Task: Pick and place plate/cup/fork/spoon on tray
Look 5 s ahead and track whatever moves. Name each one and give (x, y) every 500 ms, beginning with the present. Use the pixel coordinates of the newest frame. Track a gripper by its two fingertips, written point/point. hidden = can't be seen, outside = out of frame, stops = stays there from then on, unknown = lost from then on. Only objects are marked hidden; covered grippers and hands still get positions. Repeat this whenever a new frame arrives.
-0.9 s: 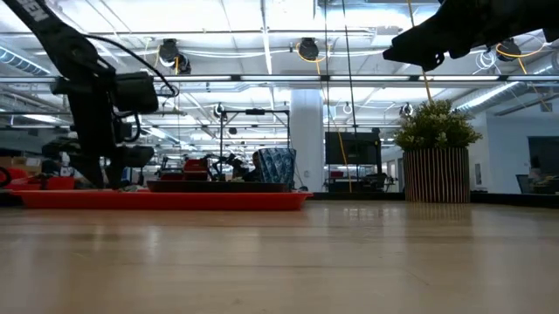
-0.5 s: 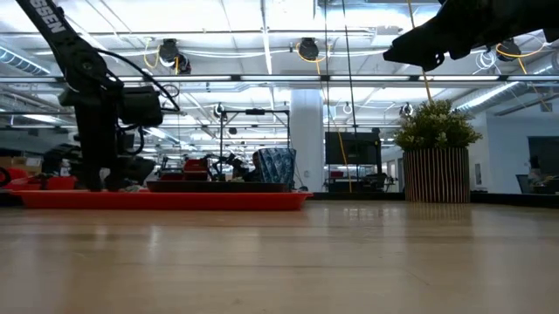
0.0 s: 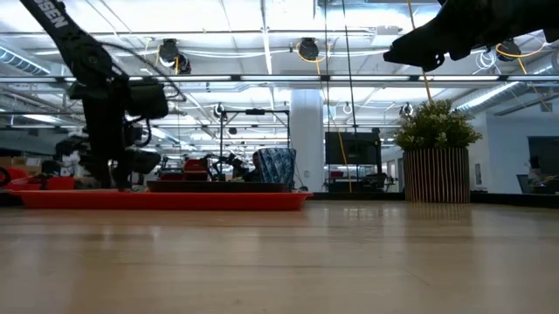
robot's left gripper: (109, 189)/(122, 193) (171, 133)/(180, 134) (199, 110)/(199, 109) (187, 119)/(187, 119) (178, 127)/(178, 127) (176, 123)/(176, 123) (174, 120)/(174, 120) (174, 103)/(174, 103) (171, 89)/(170, 89) (160, 81)/(160, 81) (145, 76)/(145, 76)
robot's right gripper: (393, 45)/(385, 56) (397, 33)/(390, 42) (410, 42)/(409, 43) (418, 74)/(418, 74) (423, 79)/(423, 79) (428, 81)/(428, 81) (432, 75)/(432, 75) (439, 69)/(439, 69) (442, 74)/(442, 74) stops

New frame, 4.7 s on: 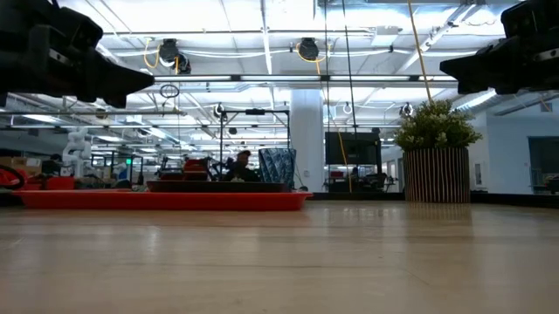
robot's left gripper: (154, 79)/(154, 79) (141, 73)/(140, 73) (134, 75)/(134, 75) (127, 69)/(127, 69) (128, 71)/(128, 71) stops
robot's right gripper: (442, 73)/(442, 73) (442, 73)/(442, 73) (442, 74)/(442, 74) (442, 73)/(442, 73) (444, 72)/(444, 72) (451, 64)/(451, 64) (453, 81)/(453, 81) (451, 61)/(451, 61) stops

